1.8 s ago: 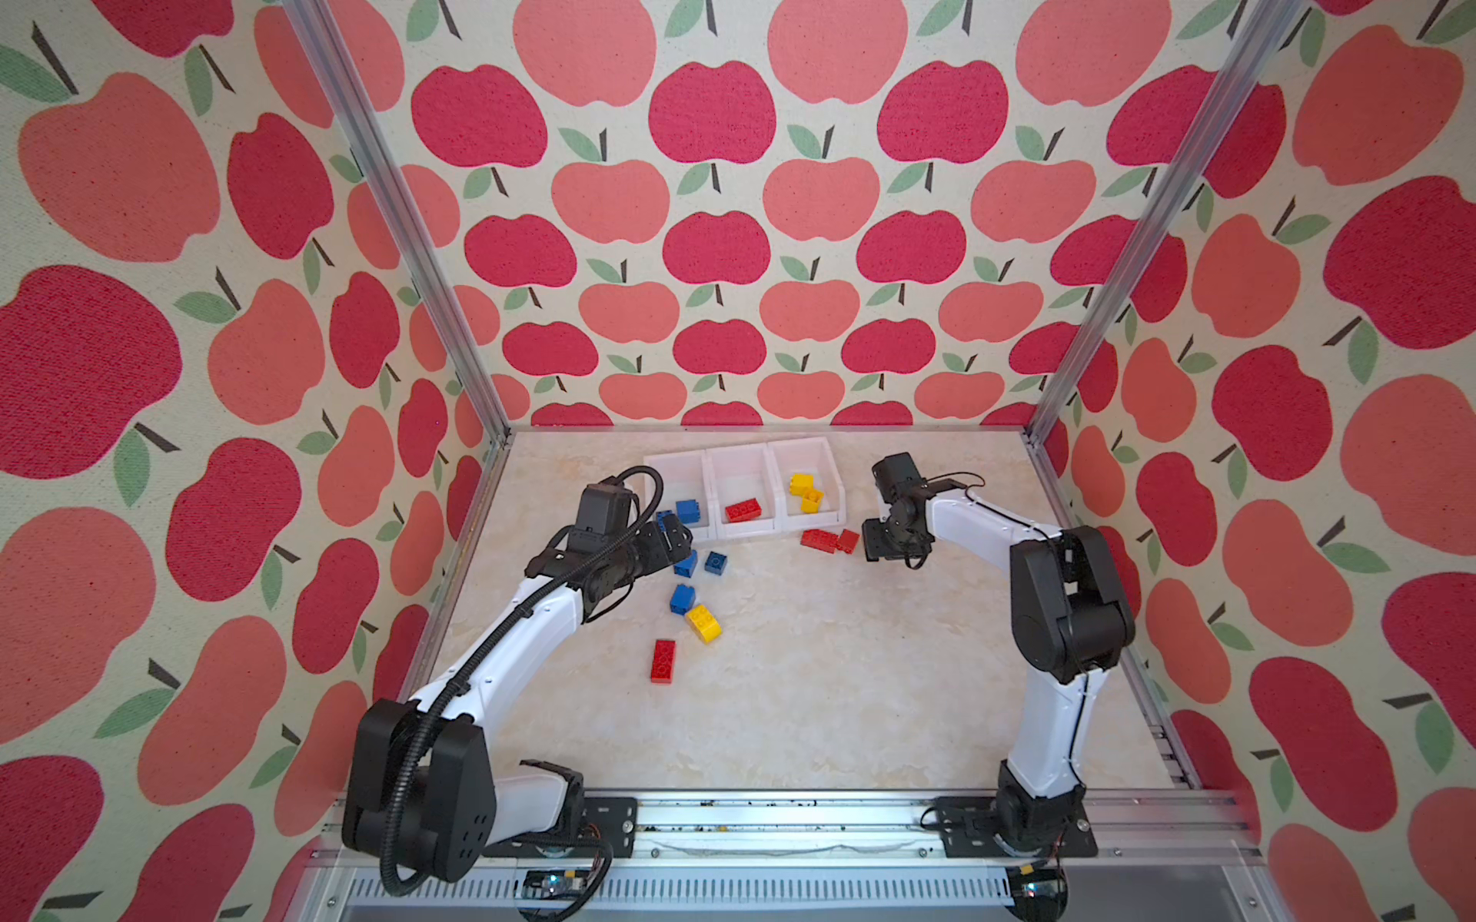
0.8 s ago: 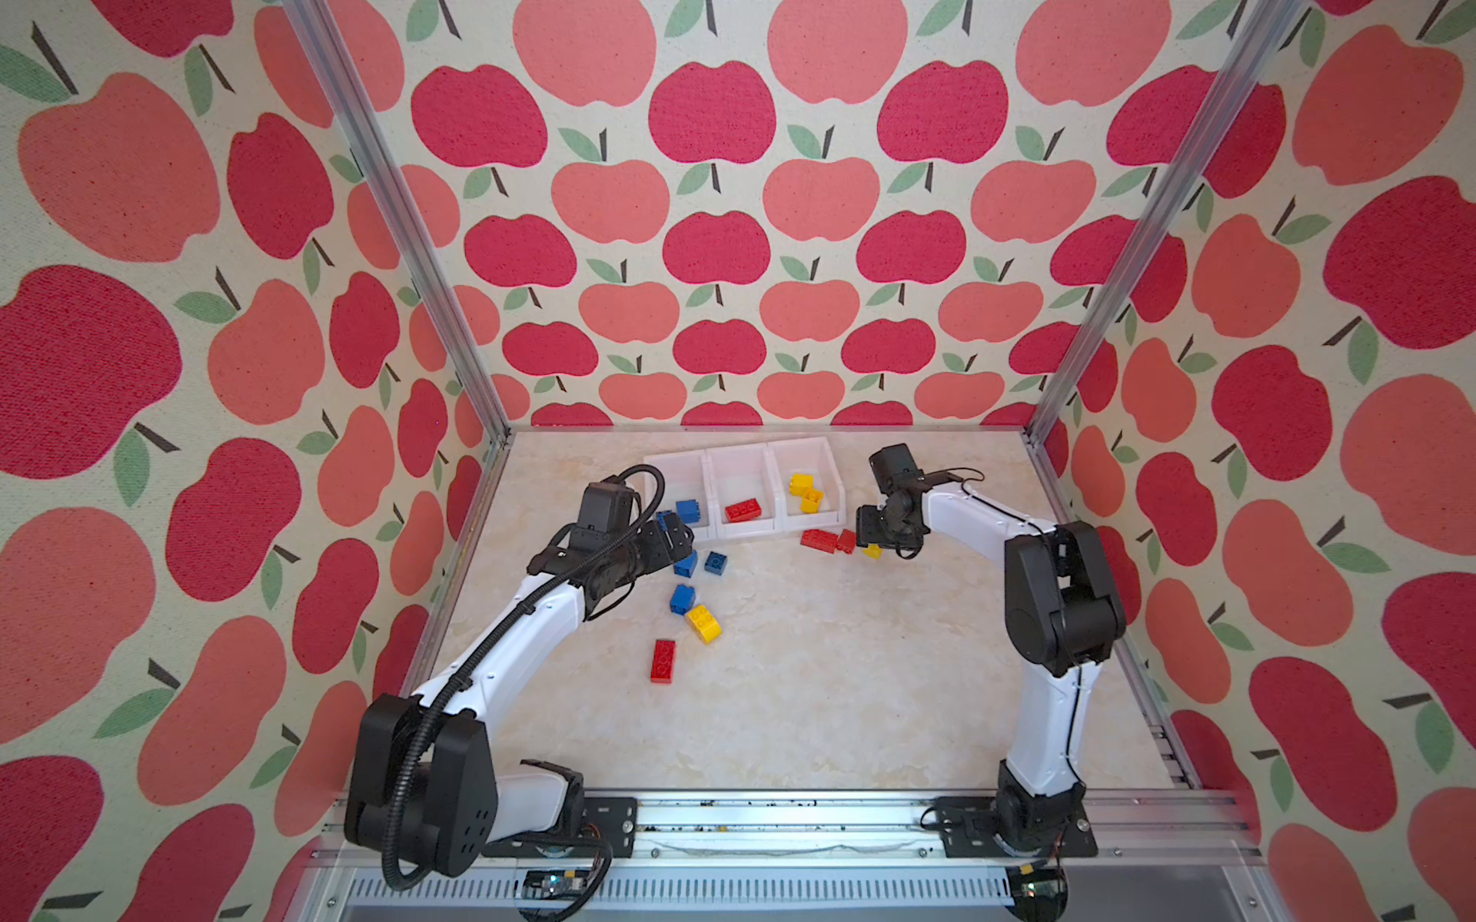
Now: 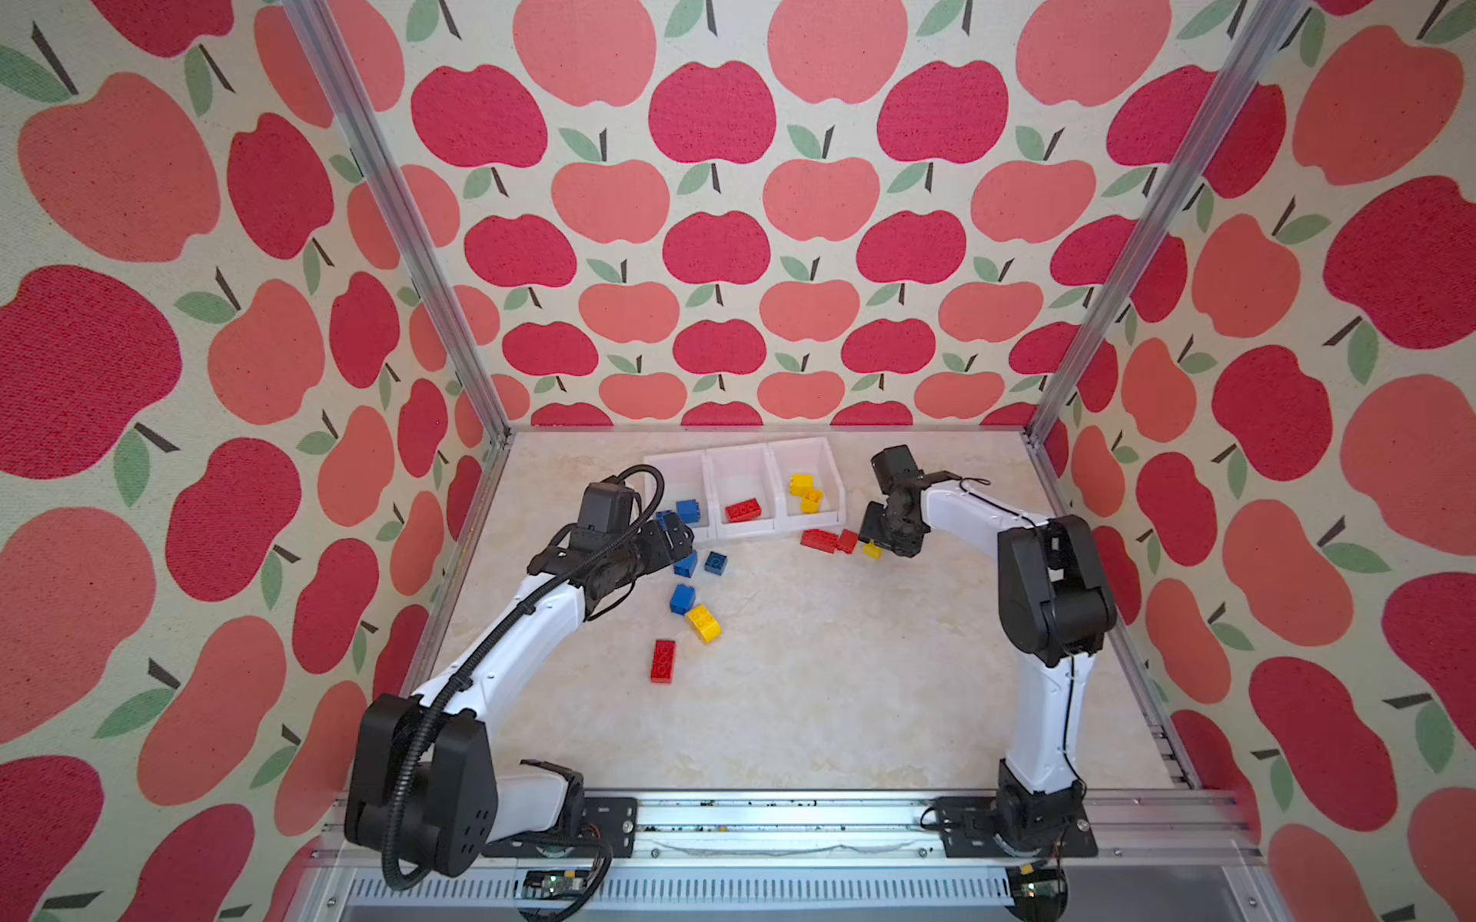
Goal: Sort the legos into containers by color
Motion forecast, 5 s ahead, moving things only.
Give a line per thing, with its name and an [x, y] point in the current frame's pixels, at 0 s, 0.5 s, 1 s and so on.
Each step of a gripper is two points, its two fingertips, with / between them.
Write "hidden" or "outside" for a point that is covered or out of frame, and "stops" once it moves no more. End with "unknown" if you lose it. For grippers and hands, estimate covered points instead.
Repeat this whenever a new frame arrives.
small yellow lego brick: [872, 551] [876, 551] hidden hidden hidden hidden [814, 484] hidden [814, 484] stops
robot's left gripper: [644, 557]/[692, 535] [644, 558]/[691, 535] [644, 558]/[691, 535] [643, 560]/[690, 536] [641, 559]/[688, 535] [639, 557]/[686, 533] [638, 558]/[686, 534] [635, 566]/[683, 542] [631, 584]/[679, 559] [612, 597]/[658, 568] [605, 599]/[650, 568]
robot's right gripper: [866, 538]/[893, 547] [870, 540]/[887, 546] [848, 515]/[865, 518] [828, 470]/[845, 471] [809, 463]/[826, 461] [807, 464]/[824, 461] [803, 466]/[827, 462] [804, 471]/[839, 465] [770, 529]/[811, 516] [697, 610]/[734, 585] [687, 632]/[718, 609]

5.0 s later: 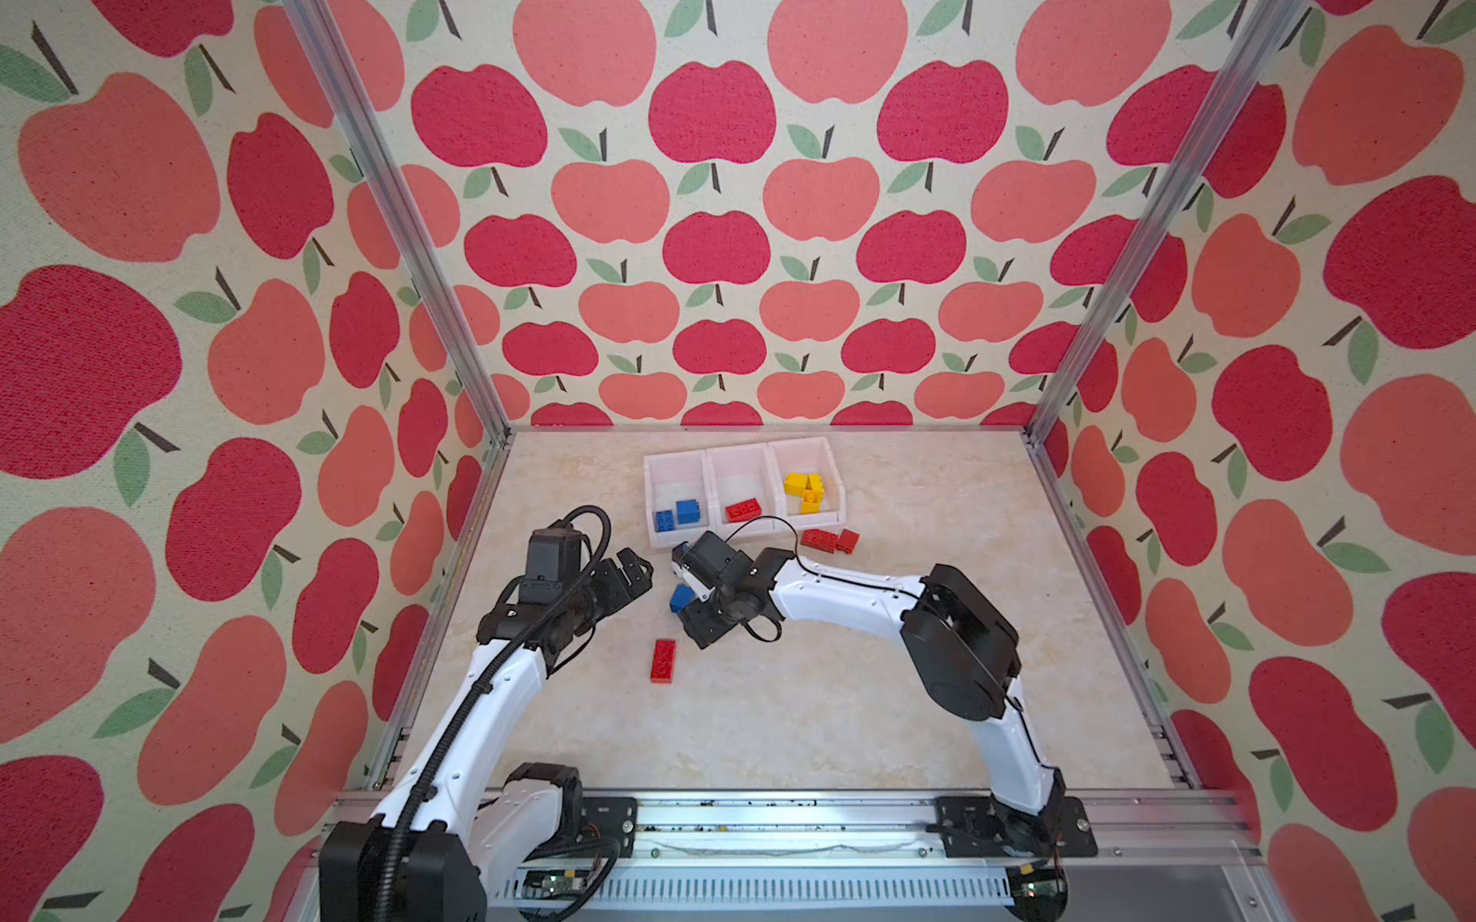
robot's left gripper: [605, 599]/[650, 568] [604, 600]/[648, 568] [604, 601]/[649, 570] [605, 602]/[650, 570] [612, 605]/[655, 574] [613, 605]/[657, 573] [613, 603]/[657, 572] [613, 601]/[657, 570] [620, 600]/[667, 572] [640, 637]/[685, 622] [649, 656]/[685, 651]
robot's right gripper: [687, 632]/[718, 609] [693, 629]/[714, 614] [699, 626]/[714, 615] [744, 563]/[761, 555] [812, 499]/[830, 496] [798, 480]/[814, 477] [783, 475]/[807, 472] [784, 480]/[809, 476] [794, 495]/[828, 490] [805, 534]/[844, 527] [816, 547]/[857, 541]

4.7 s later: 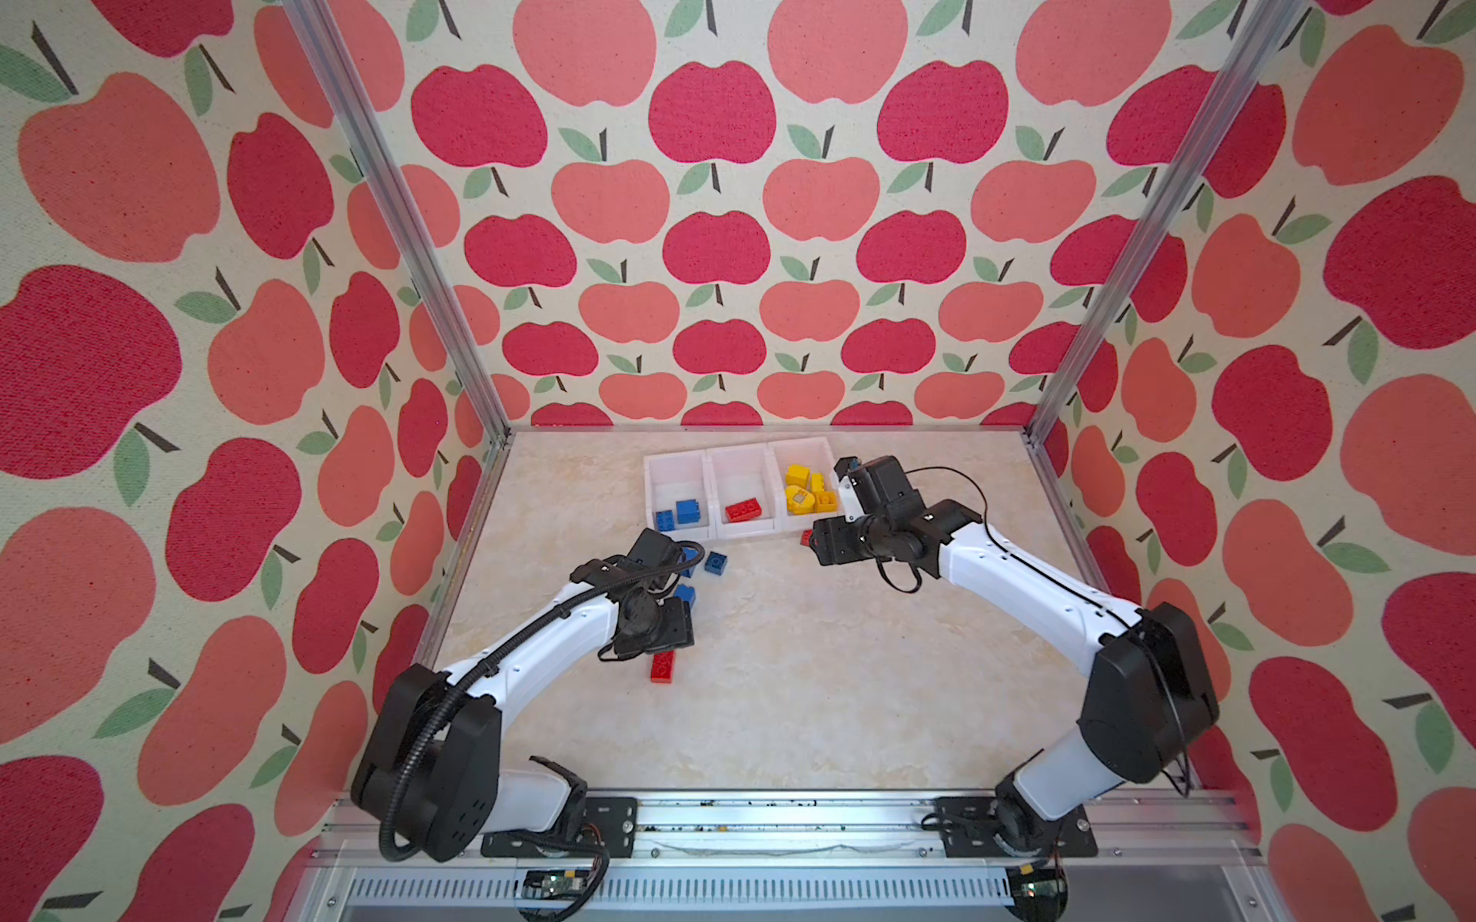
long red lego brick: [662, 662] [662, 662] [666, 662] [667, 662] [677, 616] hidden hidden [733, 473] [739, 484] stops
robot's left gripper: [648, 647]/[688, 638] [650, 658]/[683, 653] [656, 659]/[681, 656] [659, 659]/[678, 657] [665, 616]/[684, 614] [712, 512]/[730, 512] [731, 473]/[748, 474] [730, 461]/[745, 462] [722, 460]/[752, 461] [730, 469]/[764, 472] [714, 511]/[754, 512]
robot's right gripper: [811, 542]/[851, 536] [816, 548]/[858, 542] [818, 550]/[861, 544] [820, 549]/[862, 544] [824, 550]/[867, 545] [833, 562]/[876, 559] stops

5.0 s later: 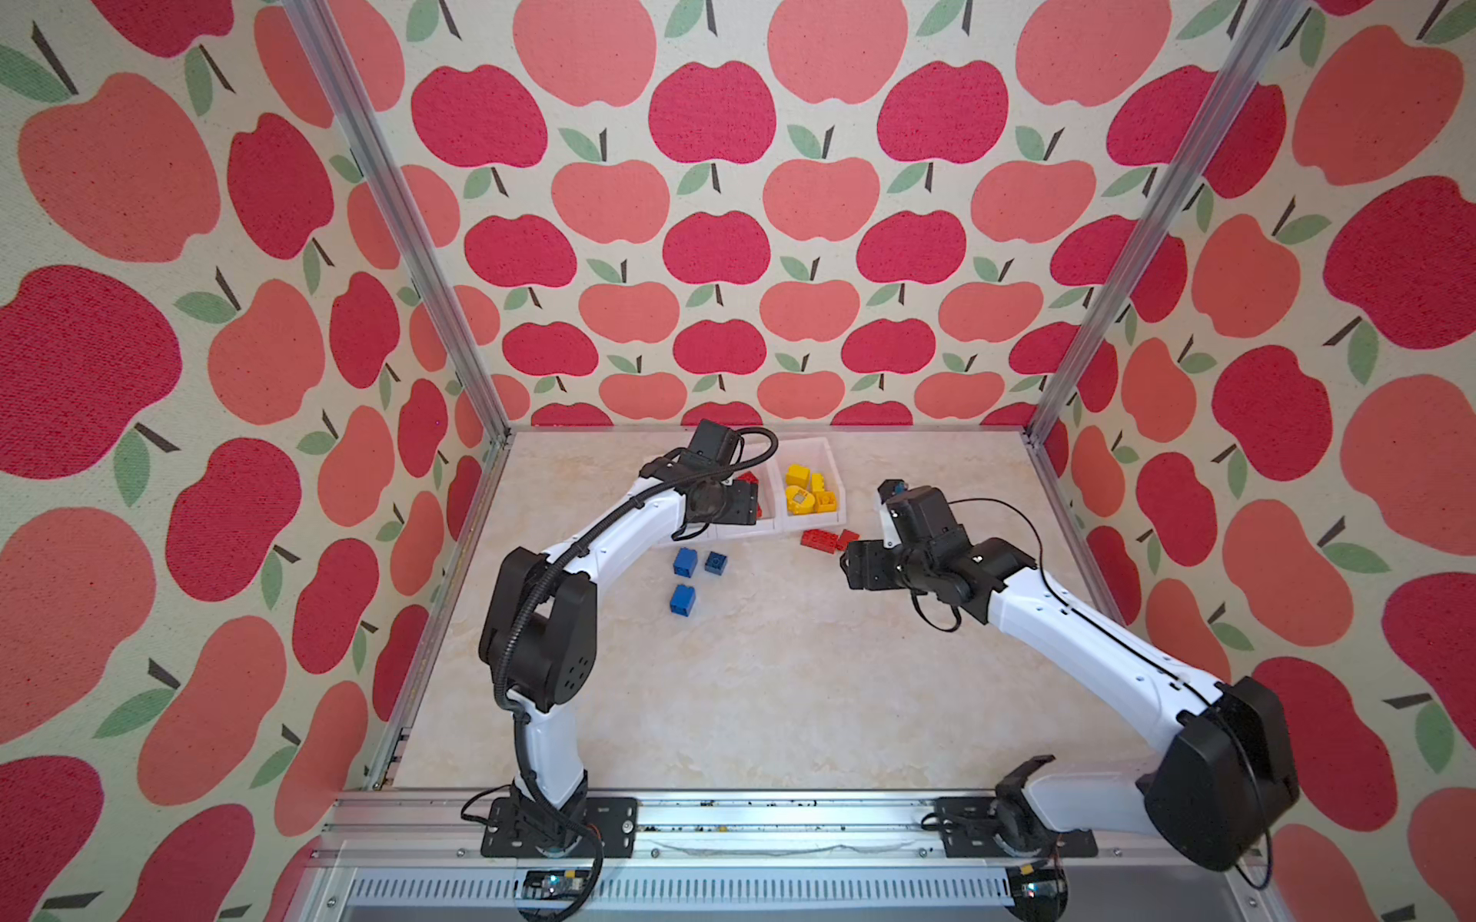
robot's left gripper: [716, 507]/[755, 509] [685, 560]/[732, 560] [672, 588]/[714, 586] [671, 602]/[707, 600] [676, 602]/[701, 601] [677, 602]/[695, 601] [674, 560]/[693, 560] [670, 502]/[687, 501] [667, 482]/[683, 480] stops

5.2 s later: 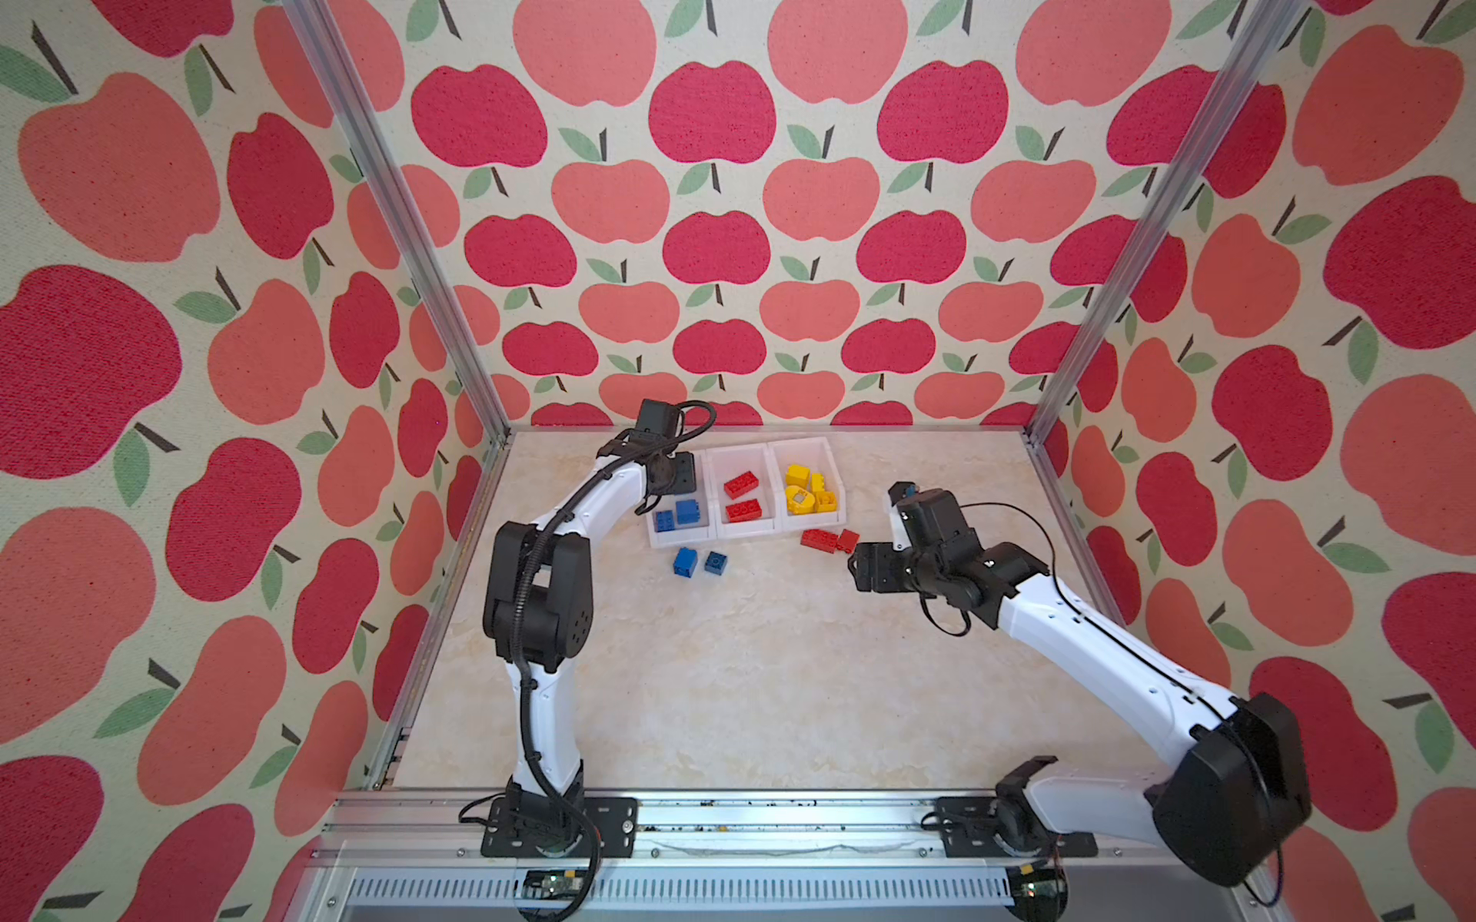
robot's left gripper: [660, 480]/[691, 477] [667, 498]/[703, 491] [657, 520]/[698, 509] [651, 522]/[694, 510] [648, 524]/[691, 510] [649, 523]/[692, 510] [649, 525]/[691, 512] [648, 524]/[691, 511] [648, 525]/[690, 511] [644, 527]/[687, 512] [635, 544]/[679, 528]
robot's right gripper: [850, 564]/[897, 563] [854, 563]/[901, 569] [843, 539]/[892, 550] [843, 533]/[890, 547] [843, 532]/[889, 545] [849, 533]/[889, 544] [850, 541]/[885, 551] [848, 544]/[875, 551] [852, 546]/[870, 550] [854, 548]/[871, 552] [821, 530]/[839, 531]

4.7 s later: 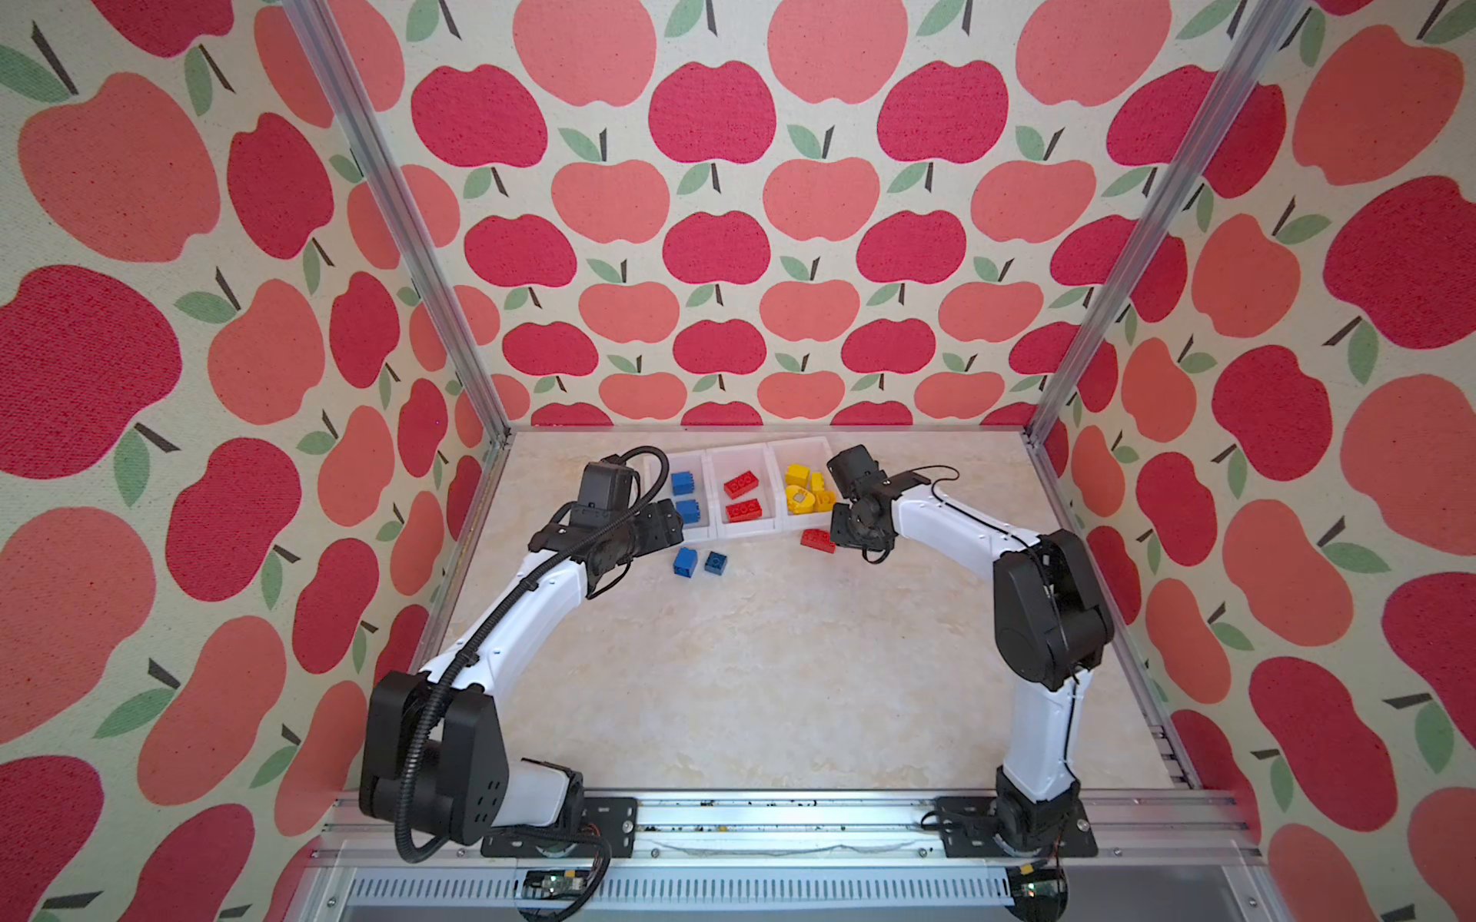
robot's left gripper: [638, 536]/[681, 521] [635, 549]/[678, 532] [632, 552]/[675, 535] [631, 552]/[675, 535] [630, 554]/[674, 537] [630, 562]/[674, 545] [652, 563]/[696, 556] [667, 563]/[704, 563] stops
robot's right gripper: [844, 537]/[862, 539] [789, 509]/[807, 508] [754, 494]/[771, 492] [739, 486]/[756, 483] [734, 490]/[760, 485] [743, 495]/[775, 489] [769, 519]/[806, 514] [807, 549]/[845, 547] [820, 549]/[858, 550] stops

